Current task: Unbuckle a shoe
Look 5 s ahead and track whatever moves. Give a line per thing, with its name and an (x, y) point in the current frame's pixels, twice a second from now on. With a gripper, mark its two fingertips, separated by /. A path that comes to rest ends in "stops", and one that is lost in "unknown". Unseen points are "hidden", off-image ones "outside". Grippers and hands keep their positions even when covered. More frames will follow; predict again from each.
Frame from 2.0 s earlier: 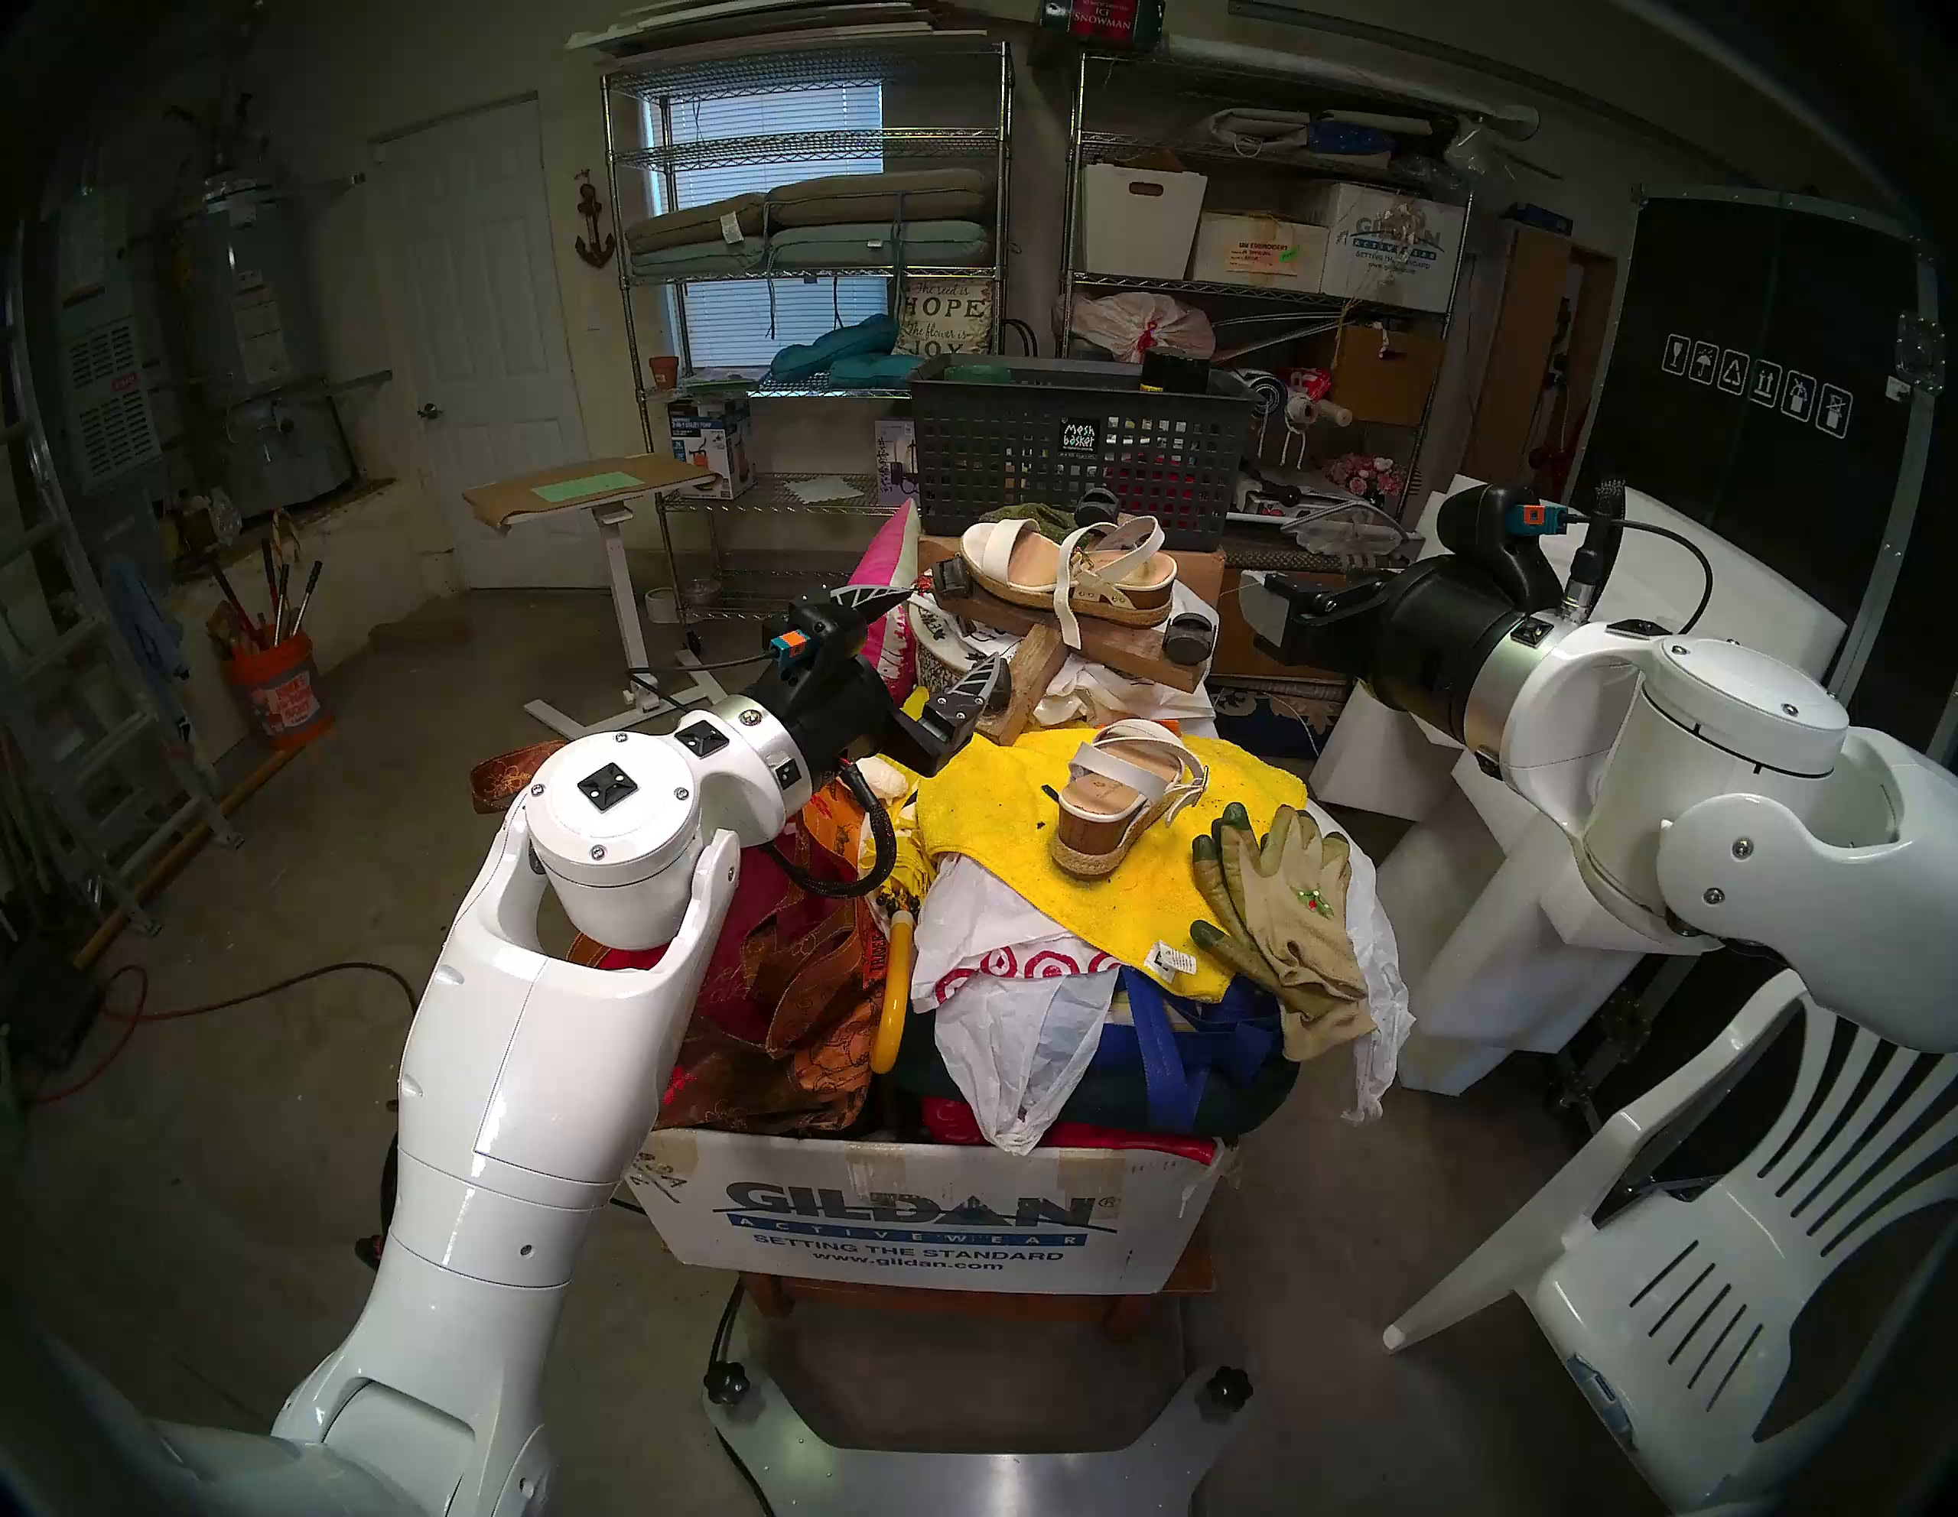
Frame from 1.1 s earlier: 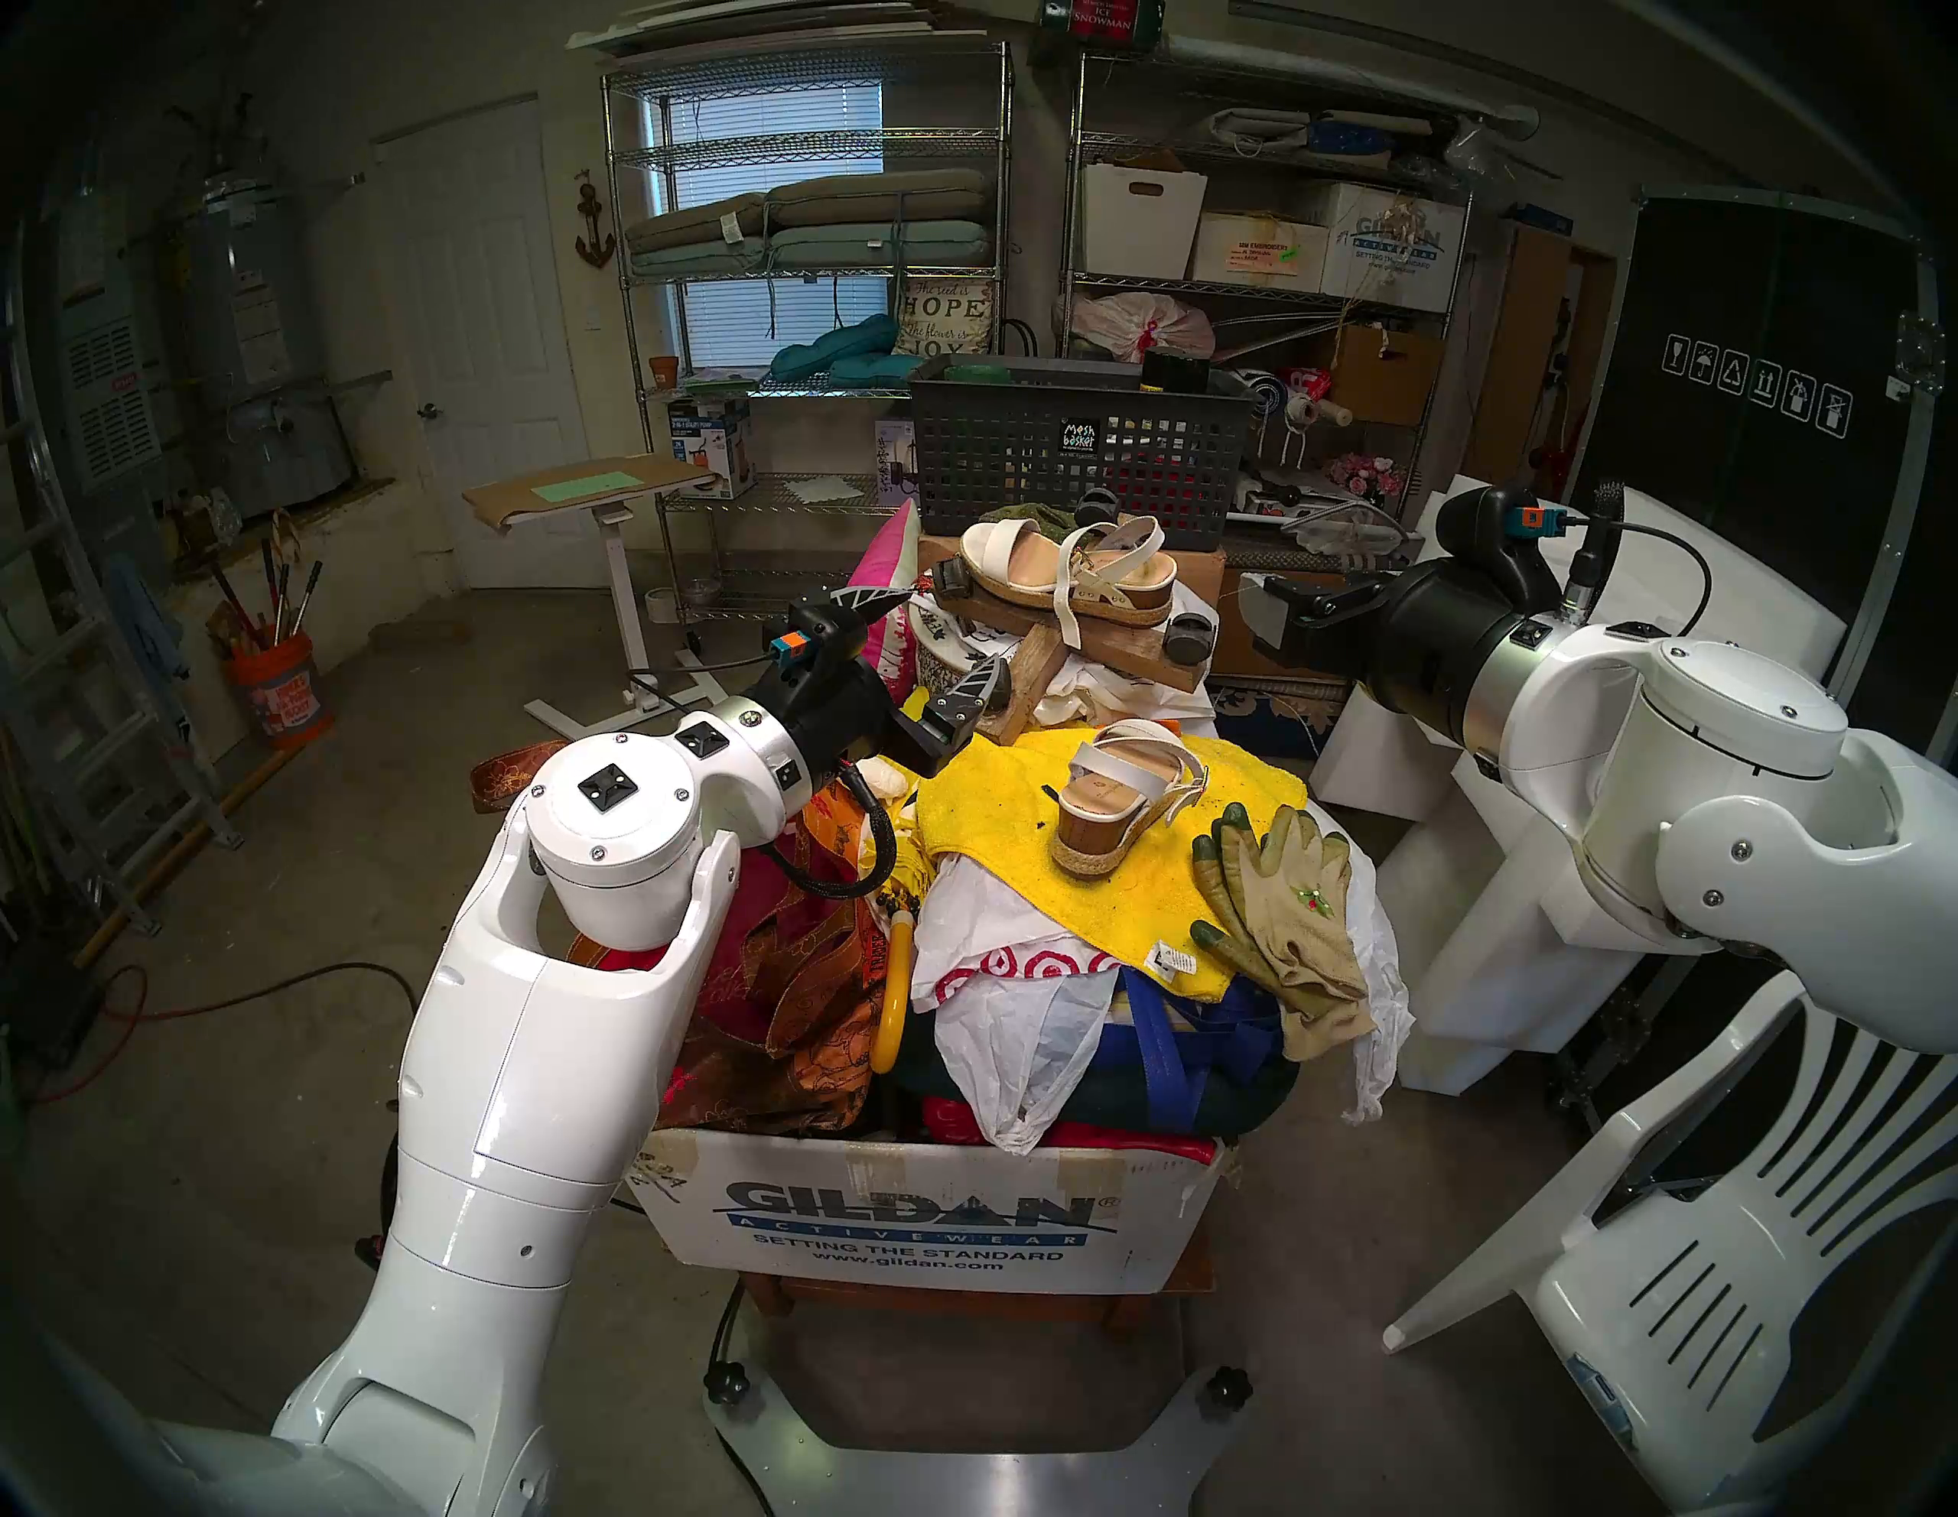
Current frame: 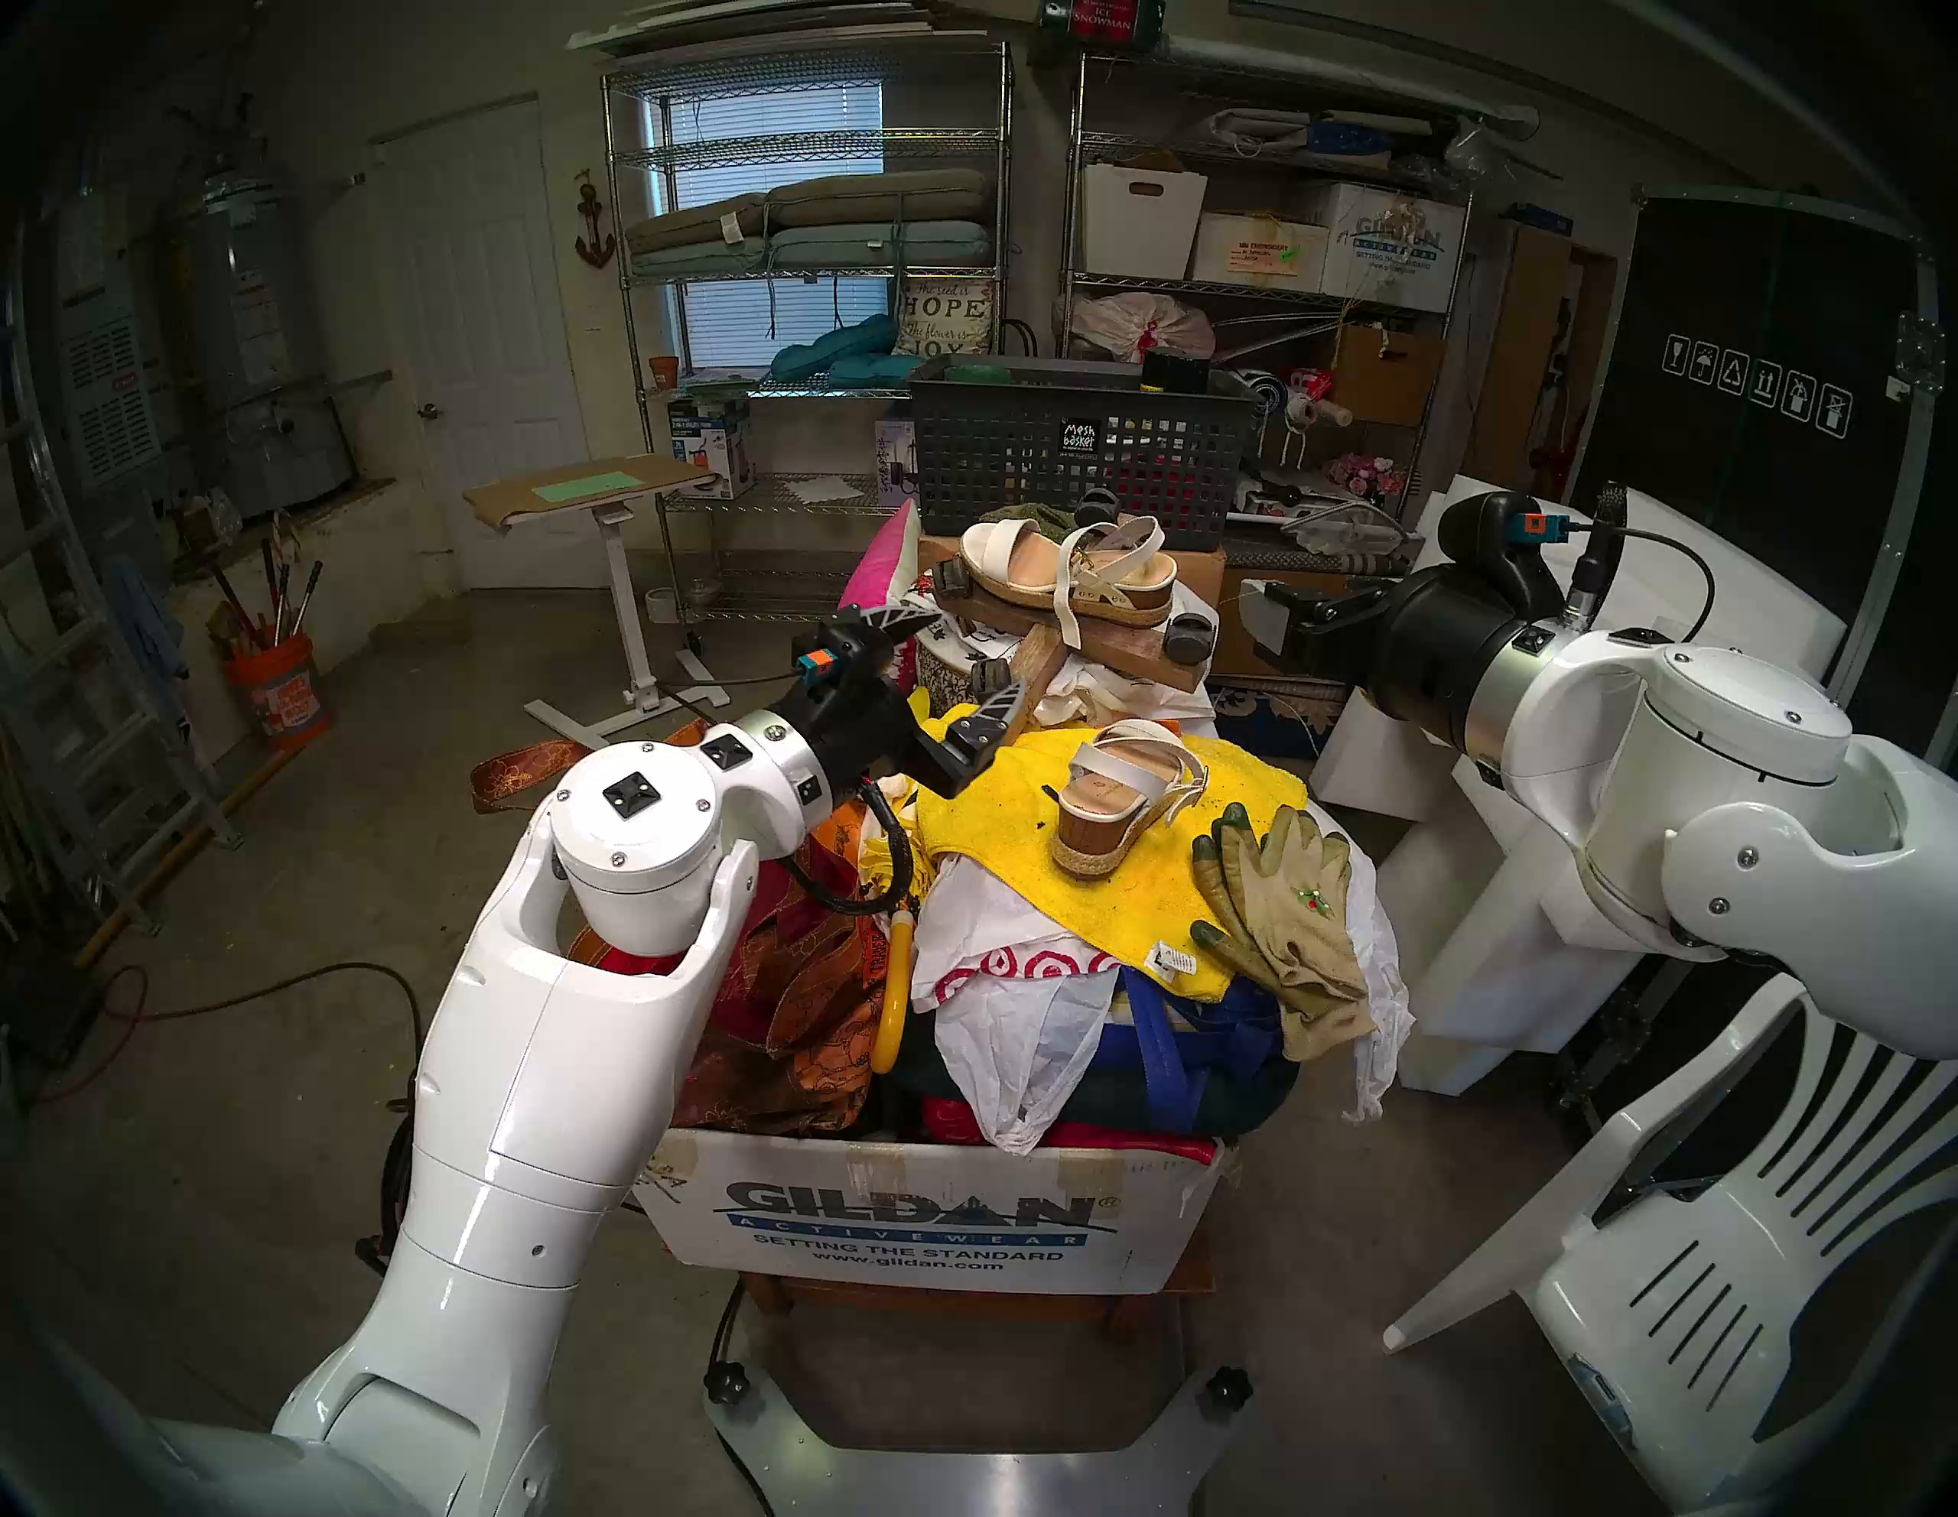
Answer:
robot's left gripper: (936, 614)/(1019, 679) (1049, 664)/(1112, 748) (1082, 668)/(1115, 772) (1091, 636)/(1121, 744) (1016, 610)/(1073, 698) (944, 598)/(1009, 667) (941, 586)/(1006, 654) stops
robot's right gripper: (1344, 581)/(1241, 587) (1354, 650)/(1258, 649) (1328, 703)/(1240, 707) (1295, 754)/(1211, 793) (1261, 776)/(1175, 822) (1296, 773)/(1202, 811) (1310, 772)/(1214, 807) (1312, 769)/(1216, 804) (1291, 752)/(1197, 787) (1229, 755)/(1141, 792) (1226, 760)/(1138, 788)

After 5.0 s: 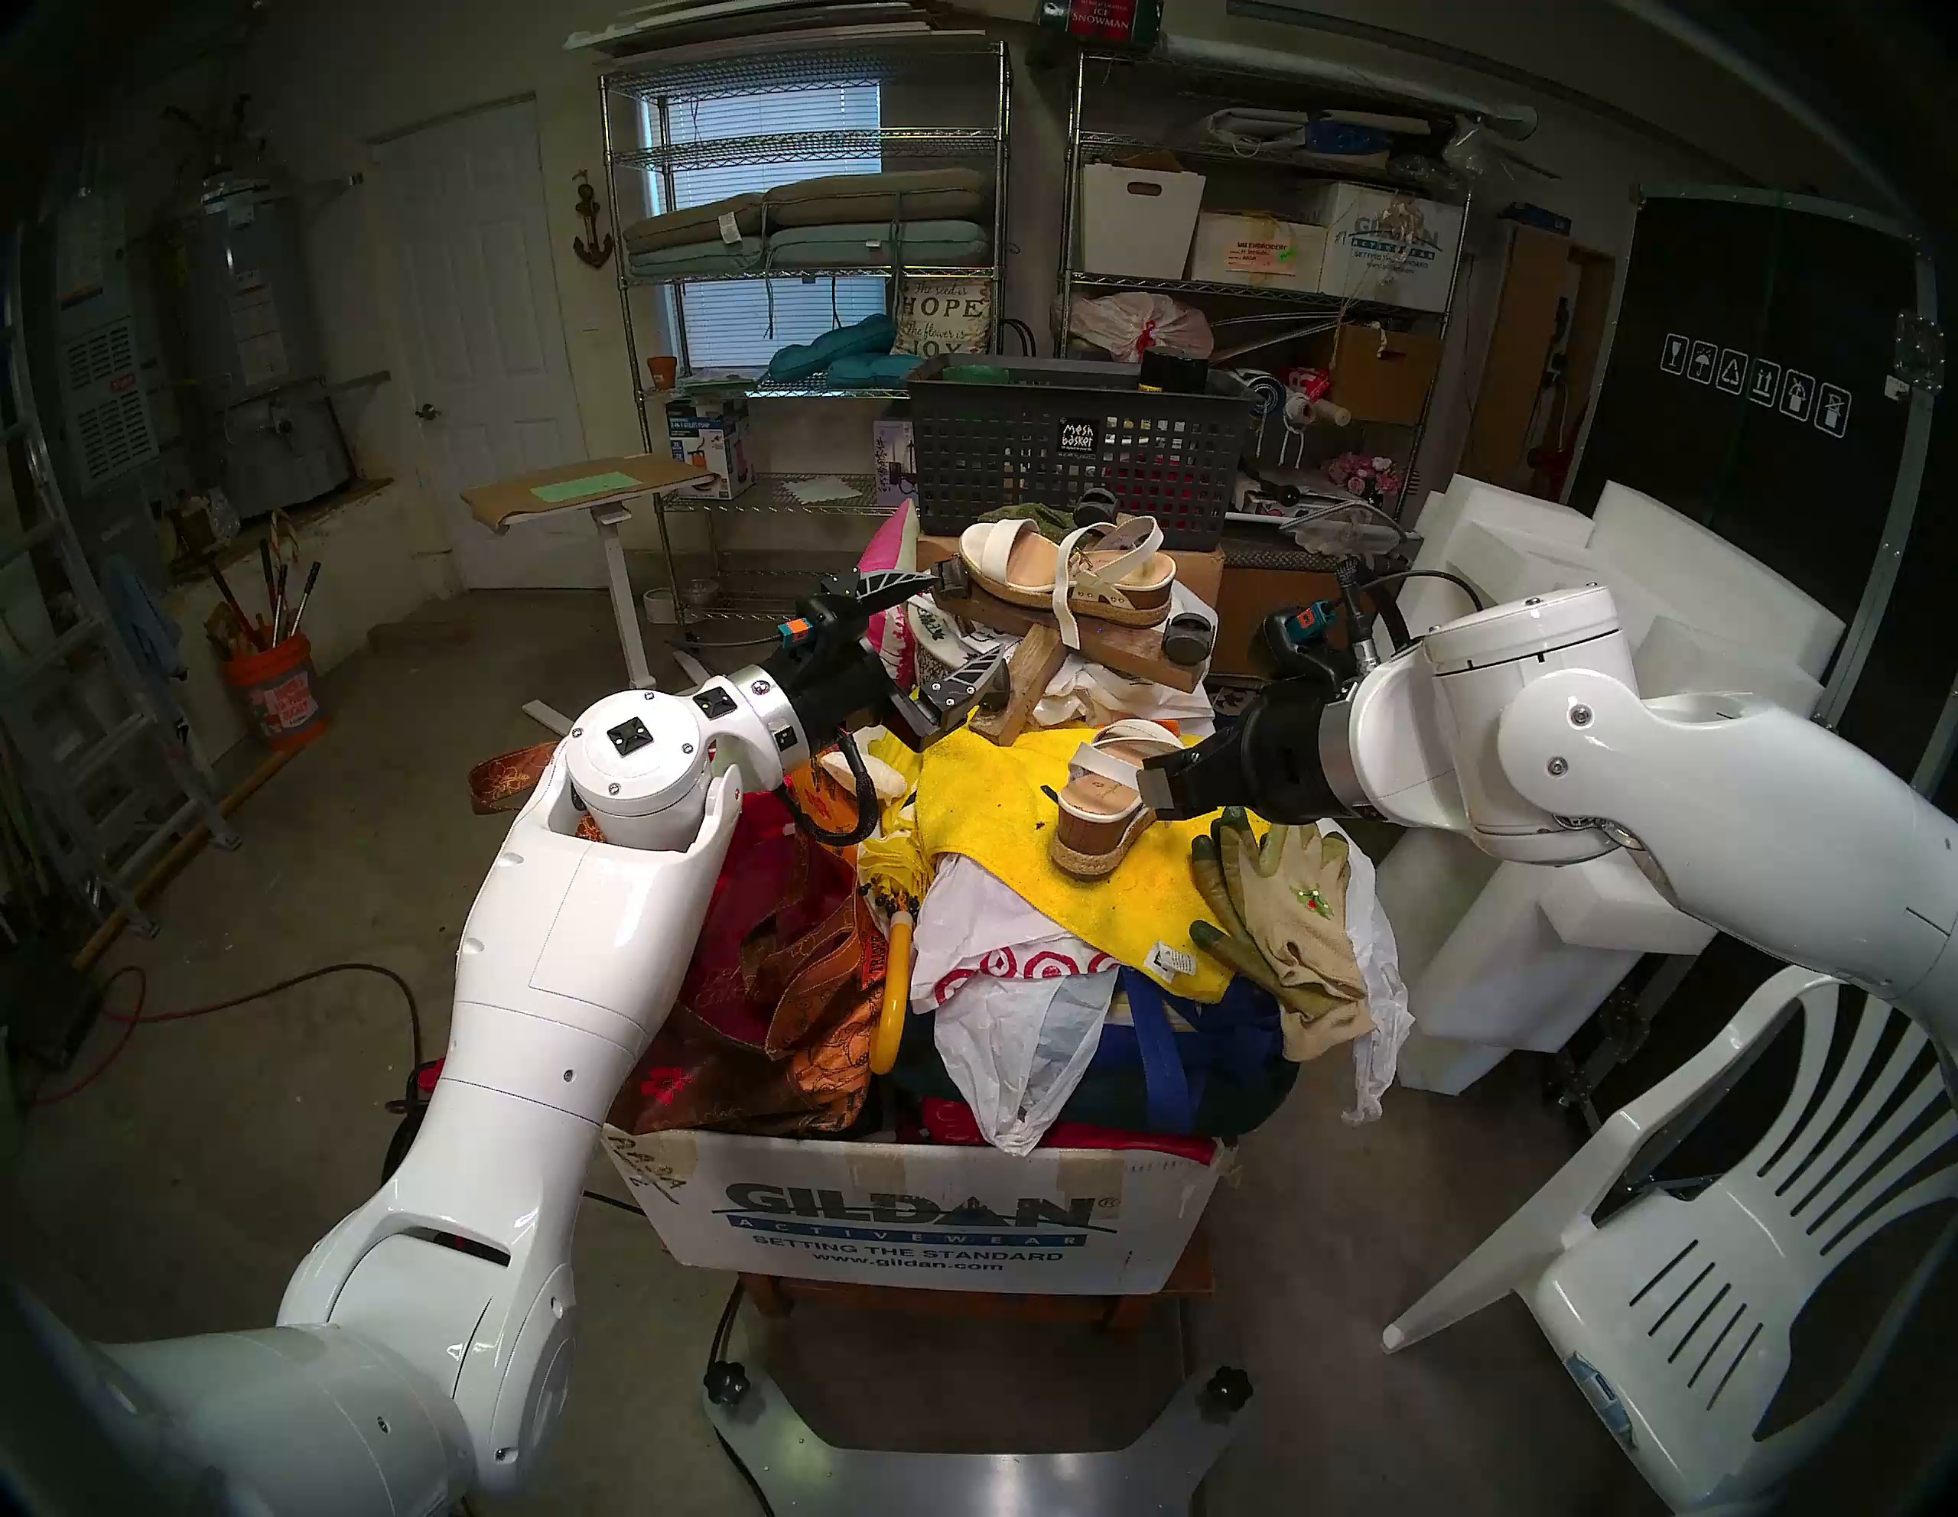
robot's right gripper: (1226, 760)/(1138, 788) (1232, 743)/(1141, 777) (1215, 756)/(1121, 790) (1209, 829)/(1107, 860) (1277, 825)/(1174, 847) (1260, 811)/(1162, 830) (1233, 826)/(1144, 844) (1204, 835)/(1142, 849) (1219, 823)/(1133, 841) (1226, 812)/(1142, 826) (1195, 828)/(1192, 828)

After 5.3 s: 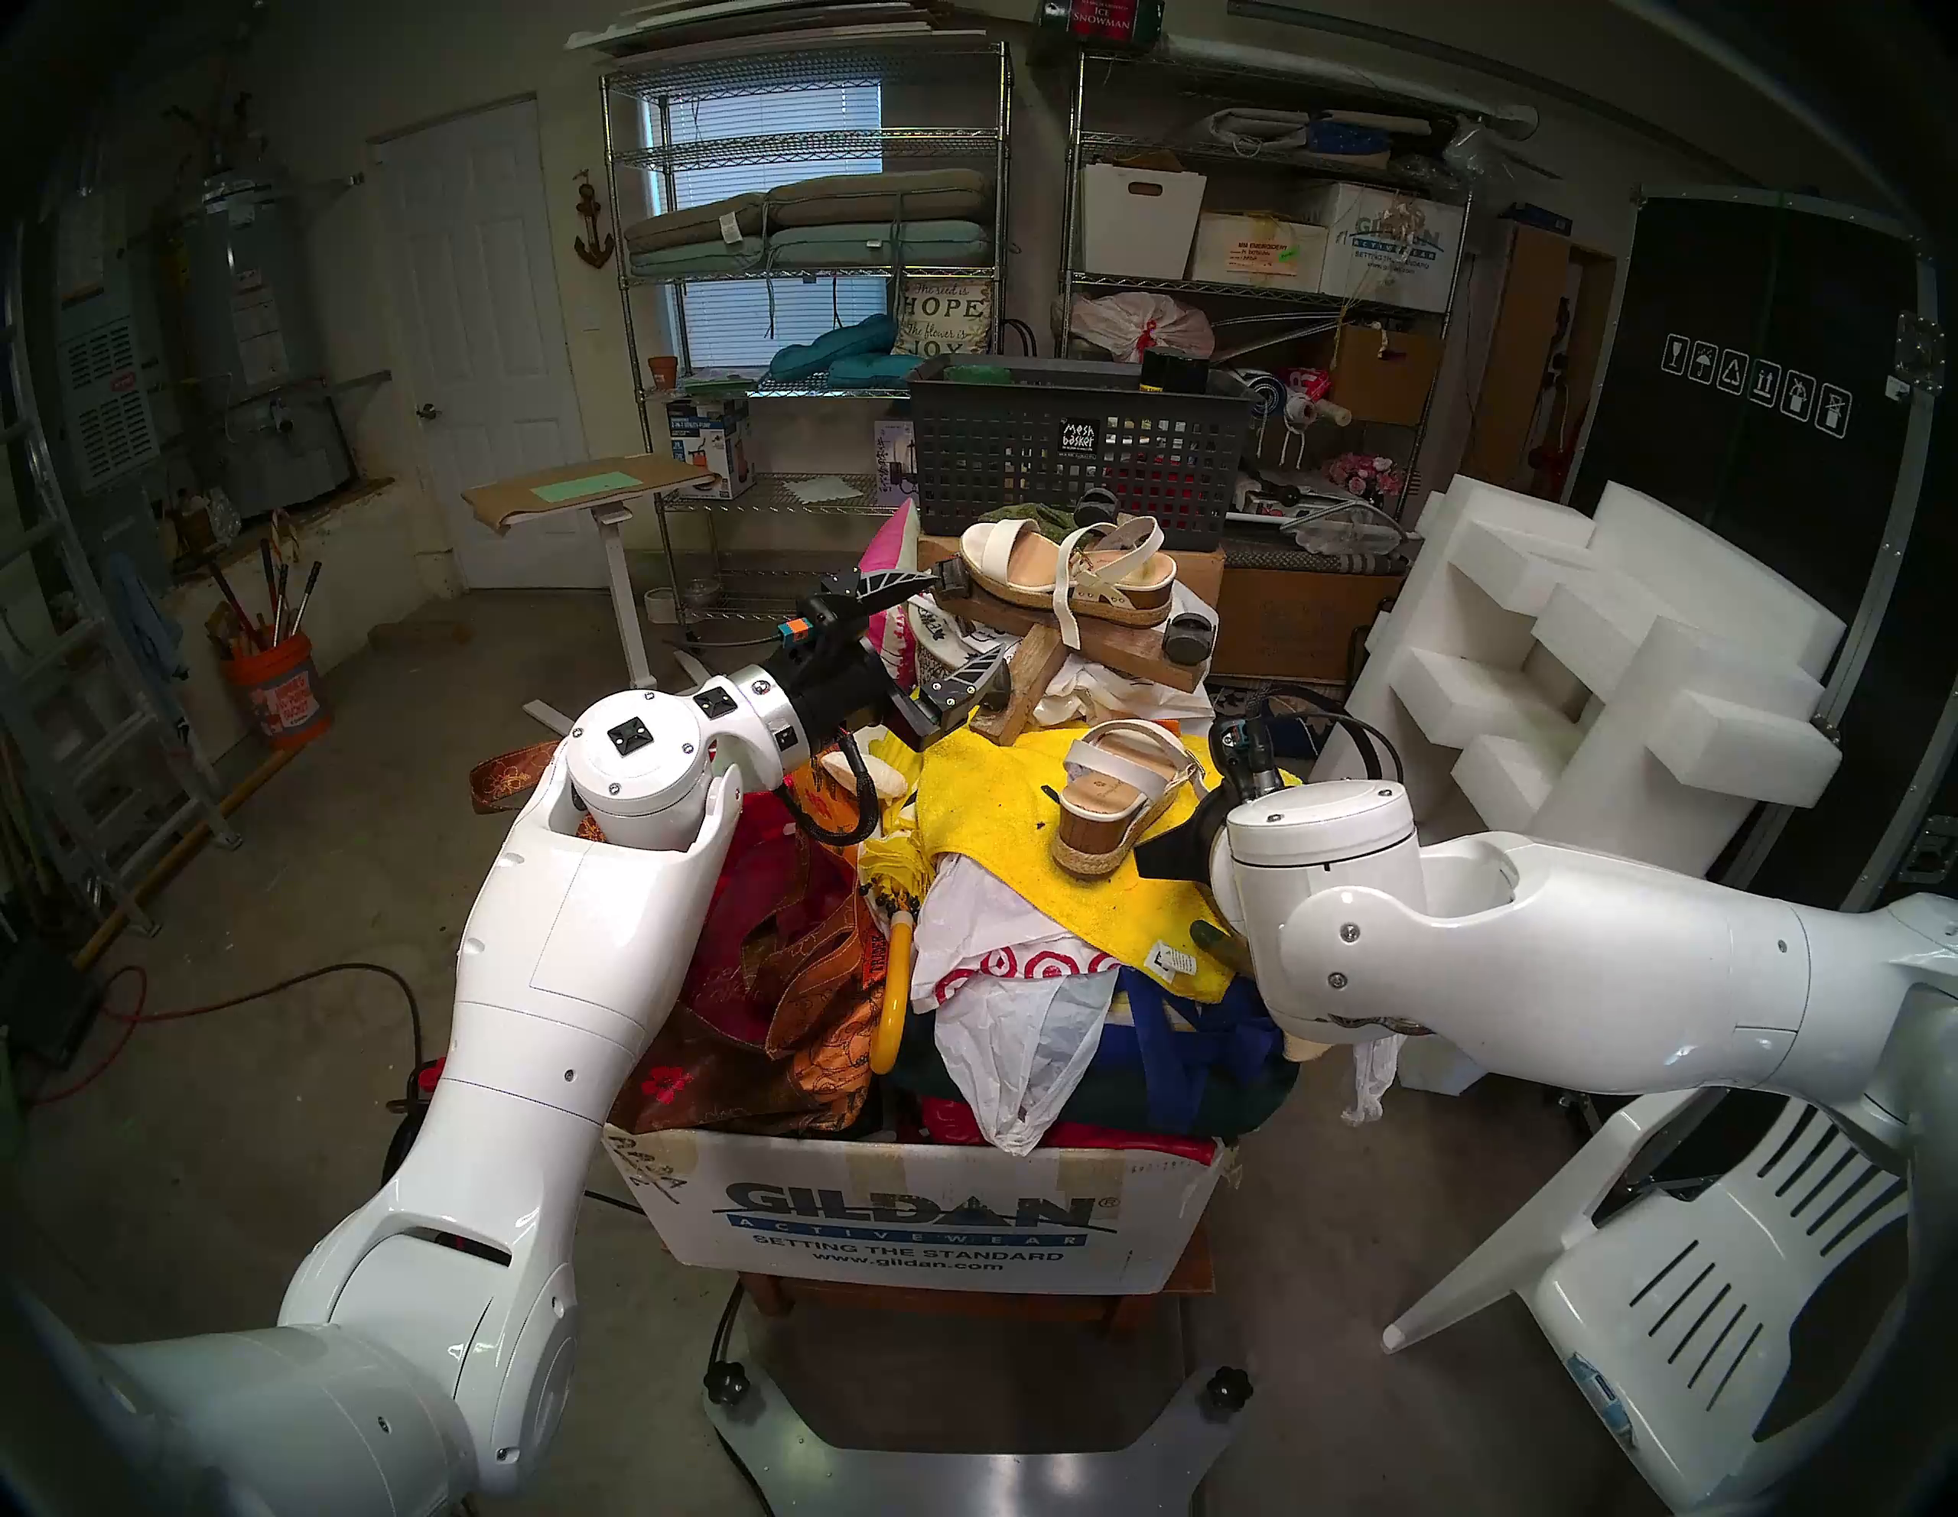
robot's left gripper: (939, 580)/(1005, 647) (938, 580)/(1005, 647) (938, 580)/(1005, 647) (939, 577)/(1006, 643) (938, 563)/(1006, 626) (998, 602)/(1055, 673) (1078, 614)/(1116, 702) (1136, 625)/(1148, 693) (1169, 685)/(1163, 764) (1176, 690)/(1163, 765) (1171, 708)/(1152, 772)
robot's right gripper: (1217, 813)/(1214, 813) (1179, 791)/(1176, 792) (1150, 778)/(1146, 779) (1155, 780)/(1151, 781) (1158, 781)/(1155, 782) stops

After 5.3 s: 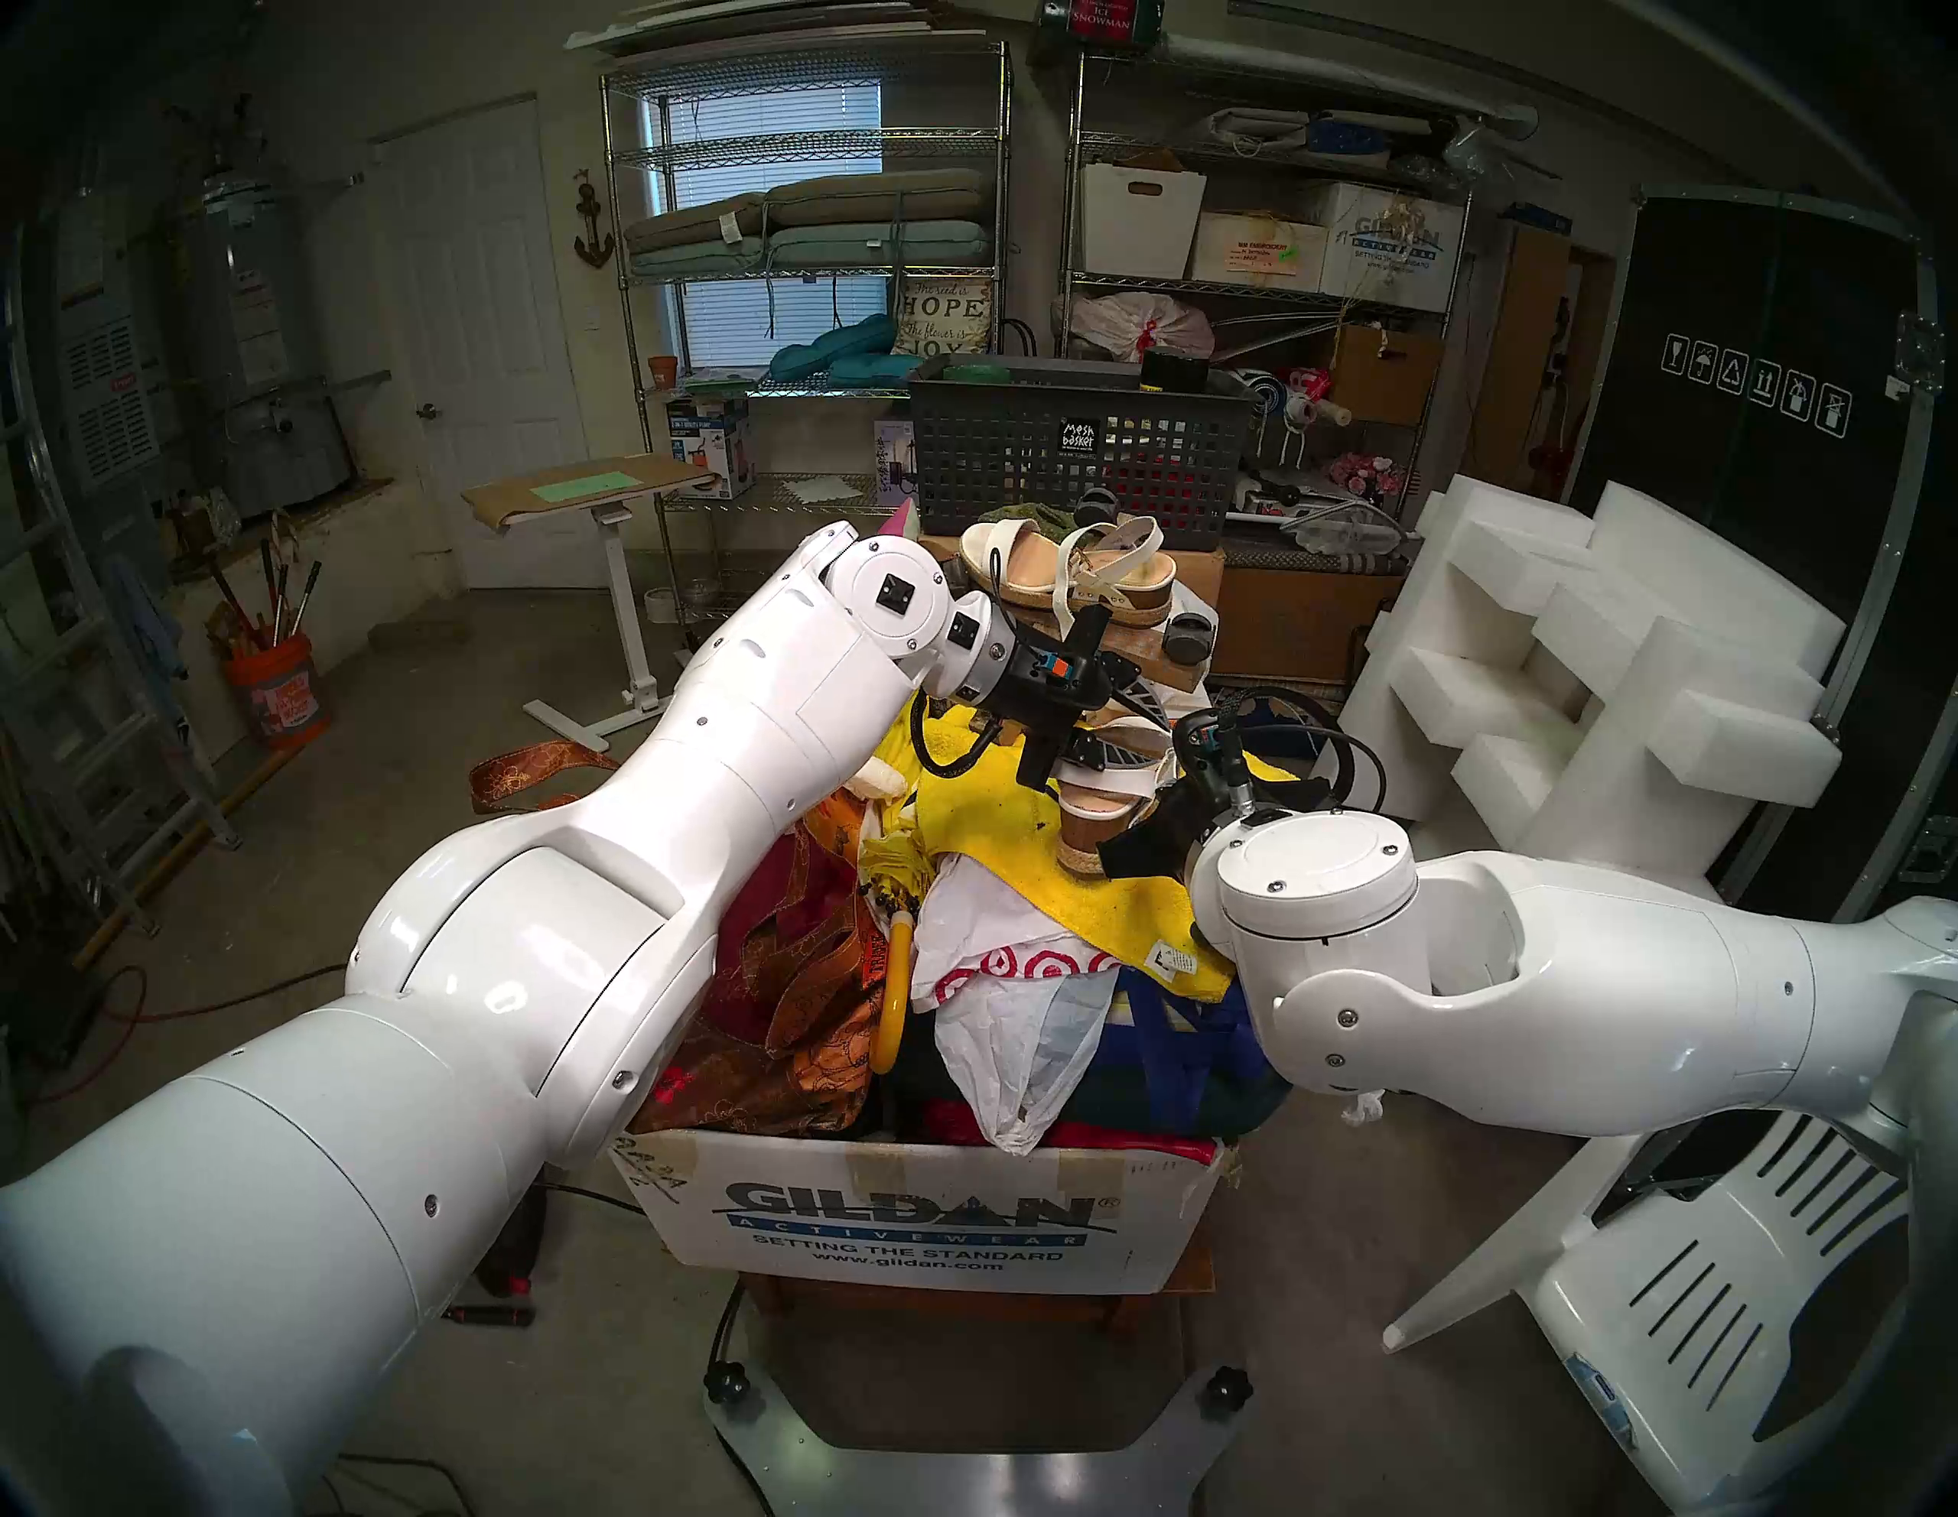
robot's left gripper: (1171, 722)/(1149, 776) (1168, 725)/(1163, 740) (1145, 739)/(1144, 742) (1135, 747)/(1134, 750) (1140, 754)/(1138, 758) (1148, 750)/(1146, 753) (1135, 755)/(1134, 758) (1141, 757)/(1140, 760) (1126, 745)/(1125, 749) (1136, 720)/(1124, 749) (1134, 725)/(1122, 753)

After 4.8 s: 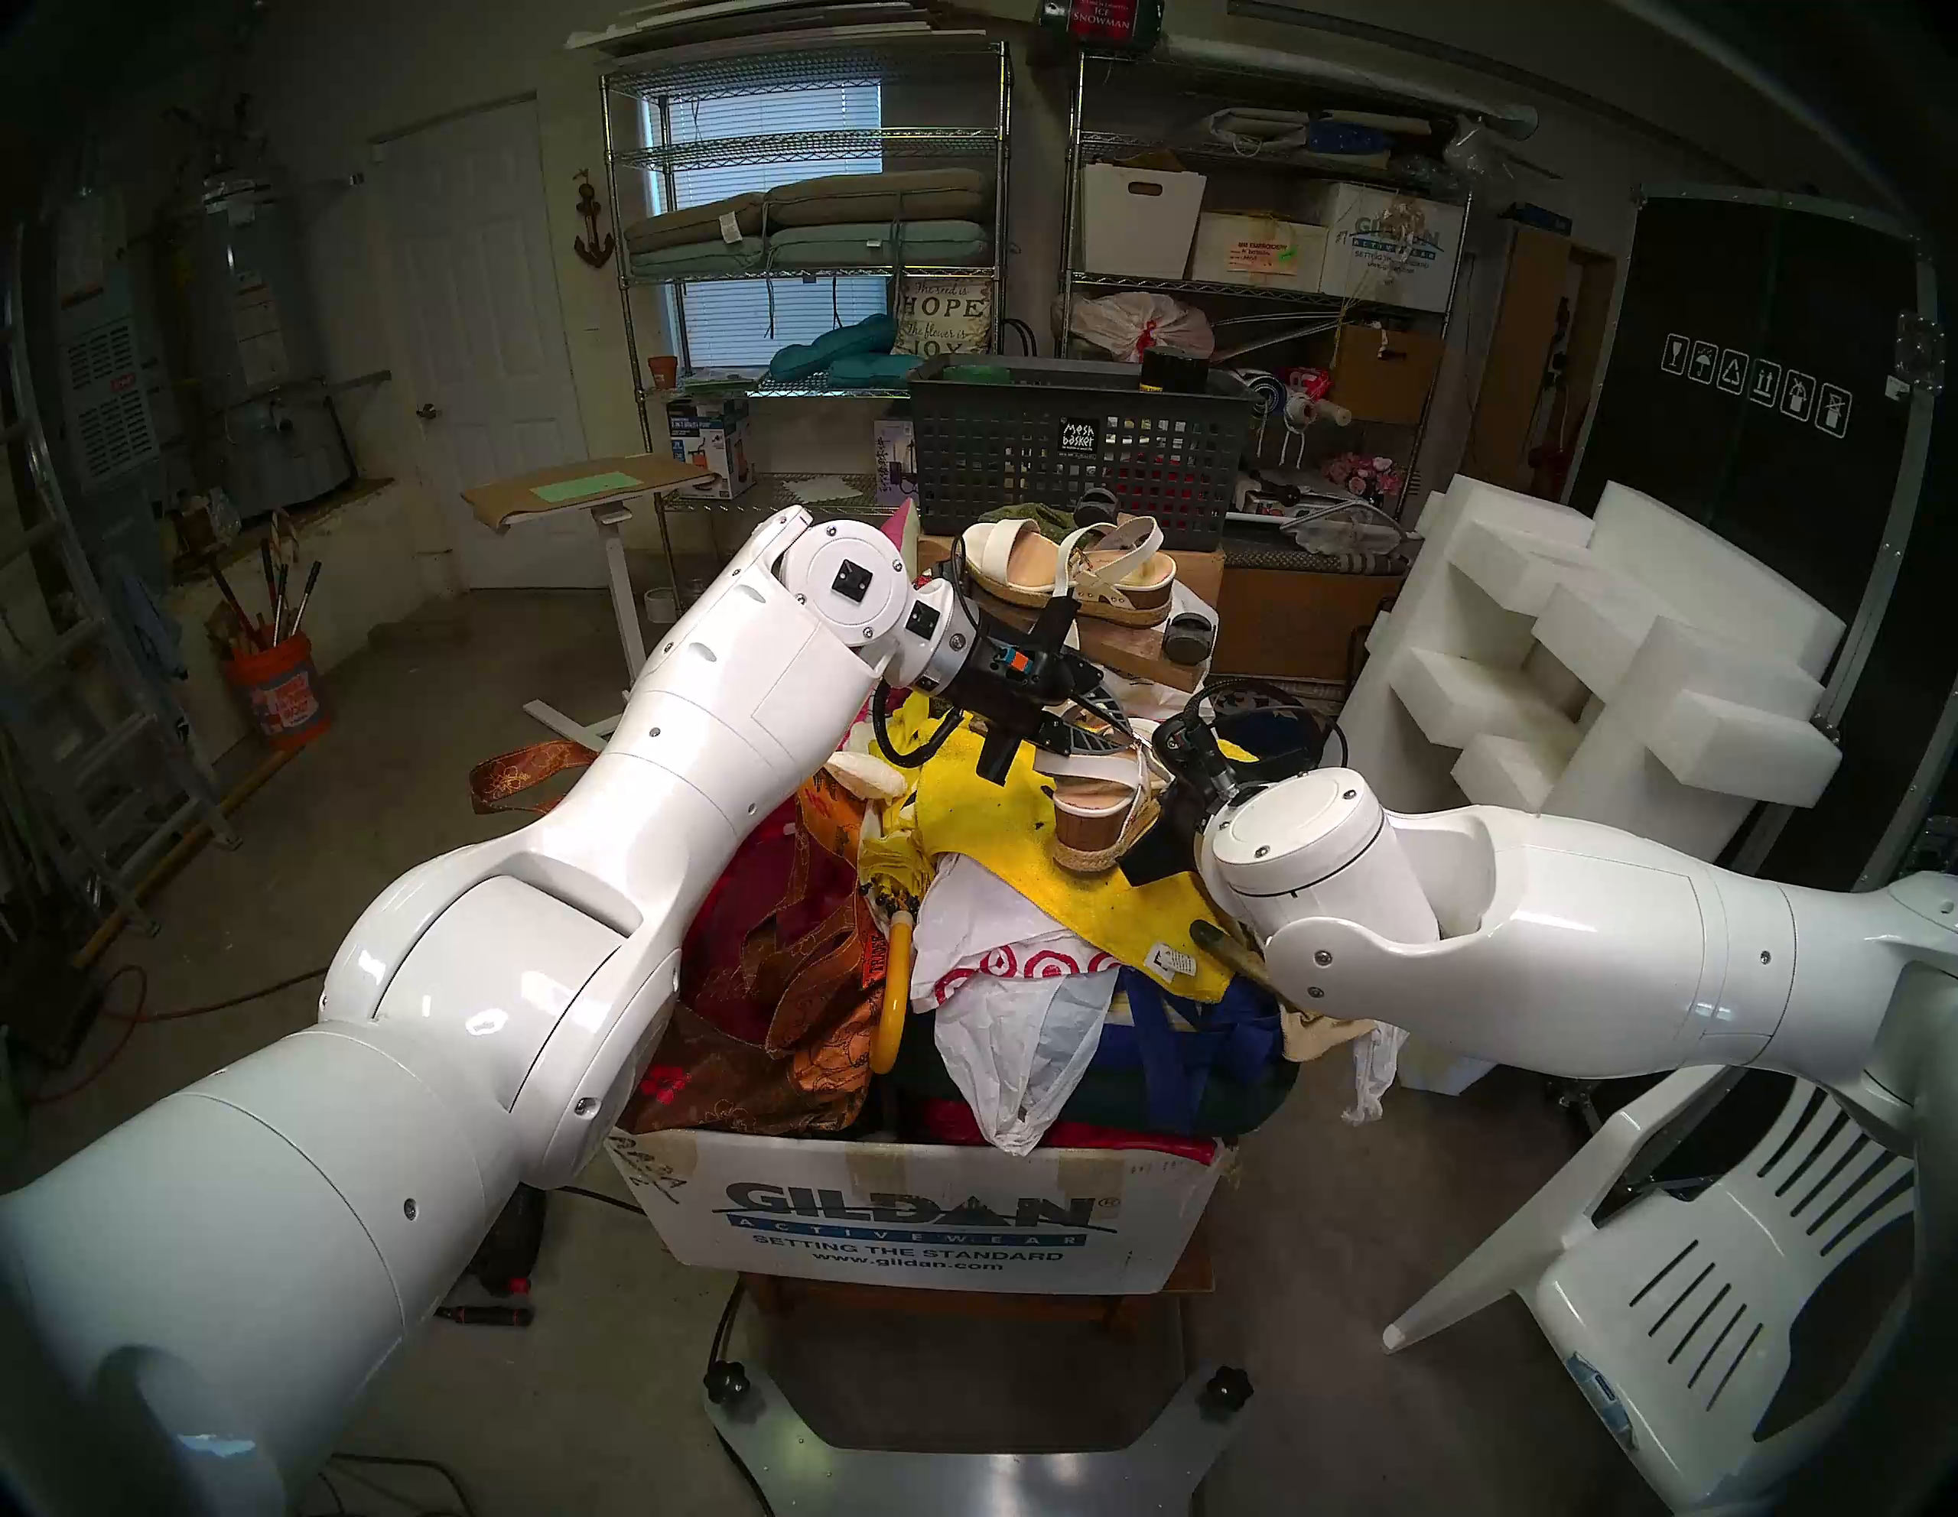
robot's right gripper: (1171, 785)/(1168, 787) (1174, 789)/(1171, 791) (1172, 789)/(1168, 791) (1166, 789)/(1163, 791) (1172, 765)/(1169, 767) (1130, 778)/(1127, 780) (1139, 768)/(1136, 770) (1148, 747)/(1144, 749) (1141, 738)/(1138, 739) (1125, 764)/(1122, 765) (1125, 763)/(1121, 764)

